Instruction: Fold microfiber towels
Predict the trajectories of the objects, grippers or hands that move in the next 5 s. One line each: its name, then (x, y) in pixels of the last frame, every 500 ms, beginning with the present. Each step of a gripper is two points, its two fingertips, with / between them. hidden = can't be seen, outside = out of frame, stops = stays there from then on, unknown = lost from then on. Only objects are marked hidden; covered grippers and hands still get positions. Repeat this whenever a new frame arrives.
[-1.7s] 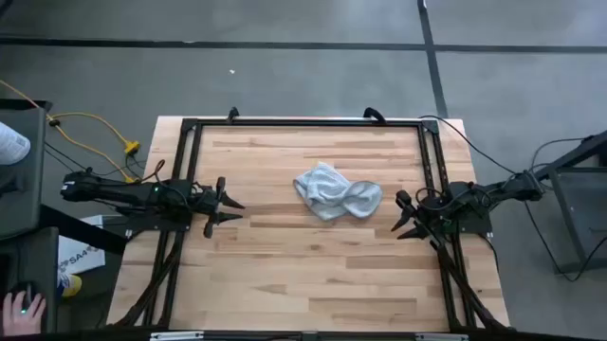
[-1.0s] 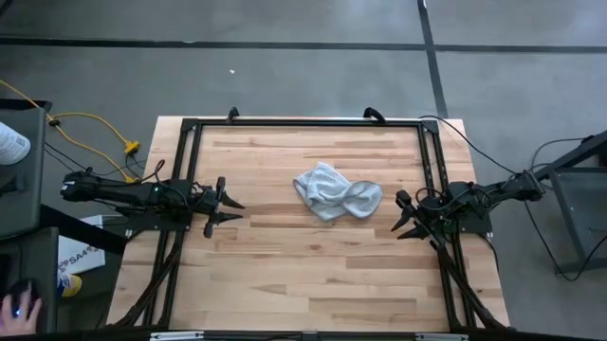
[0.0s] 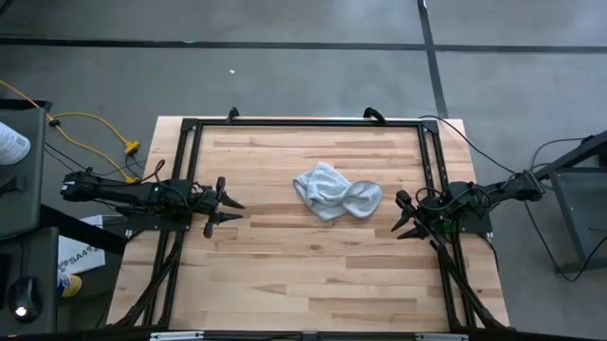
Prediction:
robot's left gripper: (245, 211)/(243, 219) (245, 211)/(243, 219) (245, 207)/(244, 215) (246, 200)/(245, 207) (254, 201)/(253, 209) (275, 201)/(275, 209) (289, 202)/(289, 210) (303, 201)/(304, 209) (306, 197)/(308, 204) stops
robot's right gripper: (397, 237)/(392, 231) (397, 237)/(392, 231) (397, 237)/(392, 231) (384, 208)/(383, 201) (369, 200)/(369, 194) (352, 199)/(353, 193) stops

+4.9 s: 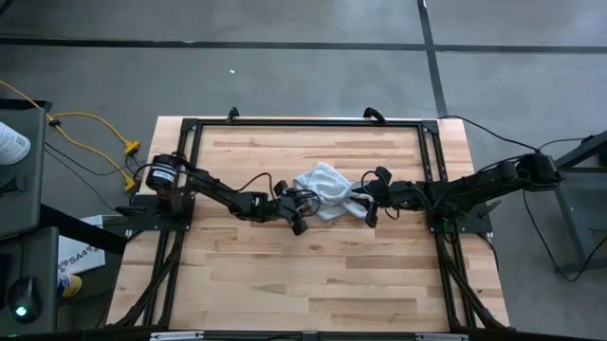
light blue microfiber towel: (336, 192) (335, 192) (335, 191) (333, 191) (330, 192) (328, 193) (327, 193) stops
robot's left gripper: (308, 200)/(311, 206) (314, 199)/(315, 202) (305, 191)/(306, 192) (300, 182)/(300, 182) (301, 171)/(301, 171) (300, 167)/(300, 167) (303, 166)/(303, 166) (302, 166)/(302, 166) (299, 164)/(299, 164) stops

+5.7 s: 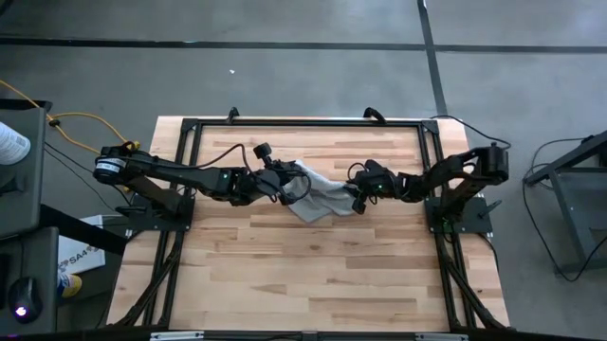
light blue microfiber towel: (321, 193) (319, 193) (317, 191) (313, 186) (315, 173) (320, 158) (322, 148) (318, 161) (314, 177) (312, 183) (314, 170)
robot's left gripper: (296, 160)/(296, 160) (293, 159)/(293, 159) (288, 156)/(288, 156) (278, 146)/(278, 146) (273, 141)/(273, 141) (264, 127)/(264, 127) (268, 122)/(268, 122) (272, 142)/(272, 142) (276, 162)/(276, 162) (268, 156)/(268, 156) (278, 127)/(278, 127)
robot's right gripper: (344, 187)/(346, 183) (343, 183)/(343, 183) (345, 179)/(345, 179) (352, 172)/(352, 172) (356, 153)/(356, 153) (363, 132)/(363, 132) (366, 123)/(366, 123) (357, 147)/(357, 147) (356, 165)/(357, 165) (361, 167)/(361, 167) (360, 130)/(360, 130)

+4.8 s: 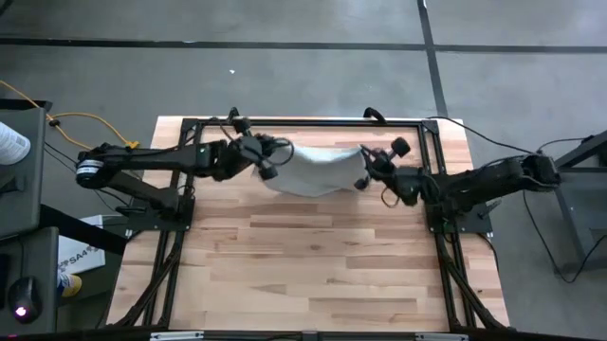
light blue microfiber towel: (313, 170) (315, 170) (311, 188) (310, 200) (312, 213) (316, 228) stops
robot's left gripper: (275, 135)/(275, 135) (276, 156)/(276, 156) (271, 197)/(271, 197) (264, 222)/(264, 222) (259, 239)/(259, 239) (261, 249)/(258, 254) (267, 235)/(265, 242) stops
robot's right gripper: (360, 146)/(360, 145) (350, 148)/(350, 148) (347, 189)/(347, 189) (354, 216)/(354, 216) (357, 235)/(357, 234) (355, 248)/(355, 246) (349, 232)/(350, 229) (334, 203)/(335, 200) (333, 187)/(333, 187) (332, 177)/(332, 177) (336, 179)/(336, 179)

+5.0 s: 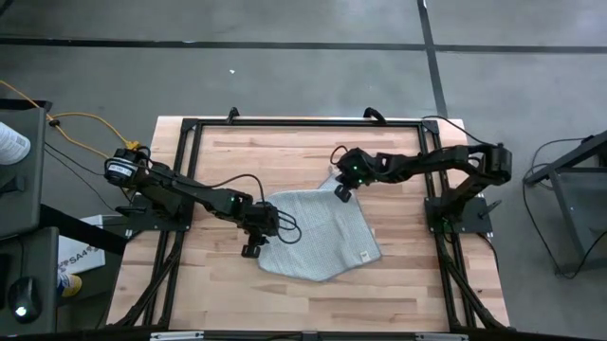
light blue microfiber towel: (316, 228) (316, 228) (316, 227) (316, 227) (318, 225) (322, 217) (325, 209) stops
robot's right gripper: (336, 179)/(336, 179) (331, 182)/(331, 182) (337, 173)/(337, 173) (339, 172)/(339, 172) (346, 169)/(346, 169) (357, 162)/(357, 162) (358, 158)/(358, 158) (343, 161)/(343, 161) (334, 195)/(334, 195) (329, 218)/(329, 218) (319, 244)/(319, 244)

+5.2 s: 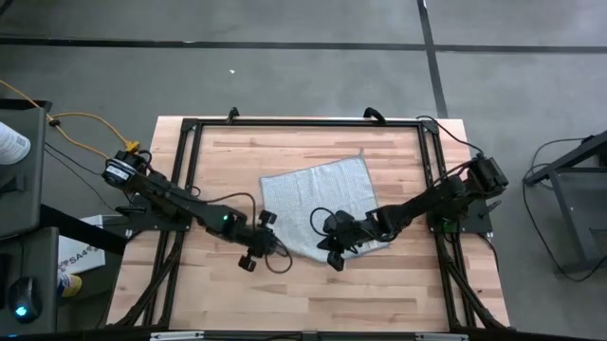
robot's left gripper: (276, 242)/(273, 249) (278, 241)/(276, 247) (278, 237)/(277, 239) (281, 231)/(281, 232) (286, 207)/(286, 207) (293, 194)/(293, 194) (297, 192)/(297, 193) (303, 192)/(302, 196) (298, 207)/(296, 215) (298, 214)/(295, 221) (295, 214)/(293, 221)

